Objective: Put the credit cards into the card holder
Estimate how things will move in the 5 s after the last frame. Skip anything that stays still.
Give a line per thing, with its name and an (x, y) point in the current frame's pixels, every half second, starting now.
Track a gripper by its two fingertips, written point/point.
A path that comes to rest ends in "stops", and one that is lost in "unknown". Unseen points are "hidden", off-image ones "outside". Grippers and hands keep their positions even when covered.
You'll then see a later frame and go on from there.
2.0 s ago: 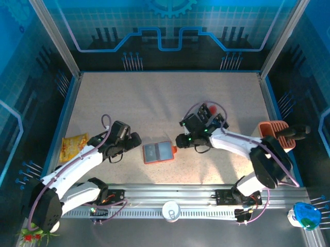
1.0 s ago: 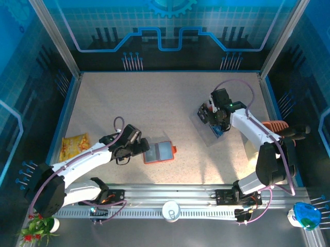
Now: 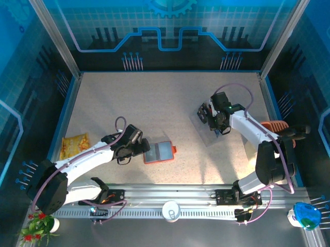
blue credit card: (217, 130) (206, 123) (188, 132) (169, 144) (163, 146) (161, 149) (160, 148) (159, 149) (159, 151) stops
robot's left gripper: (128, 154)/(145, 147) (129, 152)/(146, 146) (129, 155)/(147, 150) (130, 156)/(148, 153) (129, 158)/(147, 155) (128, 158)/(147, 155) (128, 158)/(147, 155) (128, 158)/(146, 155) (128, 158)/(146, 155) (126, 156)/(144, 152) (123, 160)/(141, 156)
robot's right gripper: (214, 124)/(216, 124) (213, 118)/(213, 118) (183, 134)/(183, 134) (170, 140)/(170, 140) (165, 142)/(165, 142) (163, 145)/(163, 145) (162, 144)/(162, 144) (161, 145)/(161, 145) (161, 148)/(161, 148) stops

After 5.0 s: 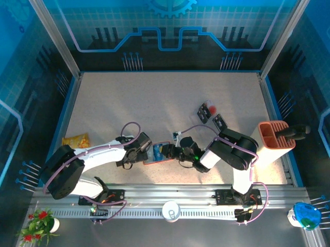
blue credit card: (158, 152) (155, 152) (154, 152) (154, 152) (153, 153) (152, 153) (152, 153) (151, 153) stops
robot's left gripper: (123, 160)/(141, 156) (123, 160)/(141, 156) (124, 159)/(142, 155) (124, 159)/(142, 155) (125, 159)/(142, 155) (125, 155)/(143, 150) (122, 156)/(140, 150) (122, 159)/(140, 154) (122, 160)/(140, 154) (122, 159)/(140, 154) (126, 155)/(143, 149)
robot's right gripper: (161, 149)/(161, 149) (157, 149)/(157, 149) (157, 148)/(160, 148) (159, 149)/(160, 149) (156, 150)/(157, 149) (155, 147)/(160, 147) (157, 148)/(158, 148) (157, 154)/(157, 154) (154, 155)/(154, 155) (154, 150)/(154, 150) (163, 142)/(164, 141)

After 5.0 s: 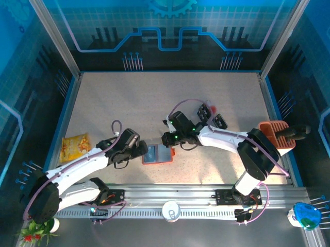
robot's left gripper: (126, 155)/(143, 149) (137, 156)/(154, 151) (138, 157)/(156, 153) (140, 157)/(157, 153) (140, 157)/(154, 154) (140, 157)/(154, 155) (135, 157)/(152, 154) (123, 155)/(141, 149) (121, 155)/(139, 148) (122, 155)/(140, 148) (126, 155)/(143, 150)
robot's right gripper: (163, 141)/(164, 141) (165, 145)/(166, 145) (165, 147)/(166, 147) (163, 147)/(163, 147) (162, 145)/(165, 145) (161, 149)/(165, 149) (158, 149)/(162, 149) (145, 145)/(151, 145) (141, 149)/(147, 149) (142, 140)/(147, 140) (166, 119)/(172, 120)

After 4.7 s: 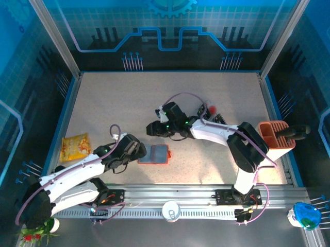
black credit card: (203, 116) (203, 116) (203, 116) (203, 116) (203, 116) (203, 116) (203, 116) (203, 116) (200, 115) (187, 124) (172, 136)
robot's right gripper: (147, 132)/(153, 133) (180, 111)/(187, 110) (194, 110)/(199, 108) (204, 107)/(209, 106) (203, 110)/(207, 109) (203, 113)/(206, 112) (202, 113)/(206, 112) (202, 114)/(204, 114) (200, 115)/(200, 115) (191, 104)/(191, 104) (173, 138)/(173, 138)

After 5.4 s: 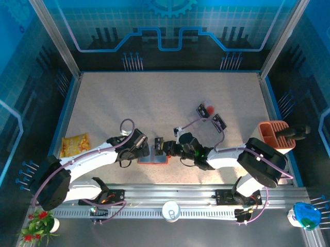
black credit card: (159, 146) (156, 147) (155, 148) (155, 149) (158, 146) (173, 136) (180, 139) (175, 143) (168, 147) (160, 146) (158, 147)
robot's left gripper: (126, 154)/(144, 150) (123, 159)/(141, 155) (123, 159)/(141, 155) (122, 159)/(140, 155) (123, 159)/(141, 155) (131, 155)/(149, 151) (135, 156)/(152, 153) (141, 159)/(159, 156) (131, 156)/(149, 151) (125, 162)/(143, 157) (124, 163)/(142, 158)
robot's right gripper: (163, 145)/(163, 145) (160, 145)/(160, 146) (159, 148)/(159, 148) (158, 148)/(158, 148) (160, 146)/(160, 146) (178, 134)/(178, 134) (184, 138)/(184, 138) (183, 139)/(183, 140) (172, 145)/(172, 145) (164, 145)/(164, 145) (161, 145)/(162, 145)

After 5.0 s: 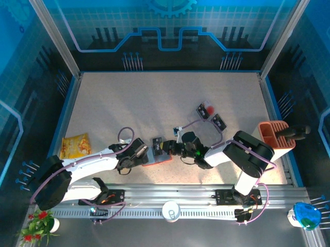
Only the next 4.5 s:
black credit card: (158, 147) (157, 147) (157, 149) (157, 151) (157, 153) (155, 154) (152, 154) (152, 154) (150, 154) (147, 156)
robot's left gripper: (124, 163)/(142, 158) (124, 163)/(142, 158) (124, 163)/(142, 158) (124, 163)/(142, 158) (124, 163)/(142, 158) (124, 163)/(142, 158) (124, 162)/(142, 157) (118, 161)/(136, 154) (118, 163)/(136, 157) (118, 163)/(136, 157)
robot's right gripper: (161, 145)/(162, 145) (161, 146)/(161, 146) (161, 148)/(161, 148) (161, 151)/(162, 151) (162, 152)/(162, 152) (158, 153)/(158, 153) (156, 152)/(161, 152) (155, 148)/(156, 148) (155, 152)/(155, 152) (149, 155)/(149, 155)

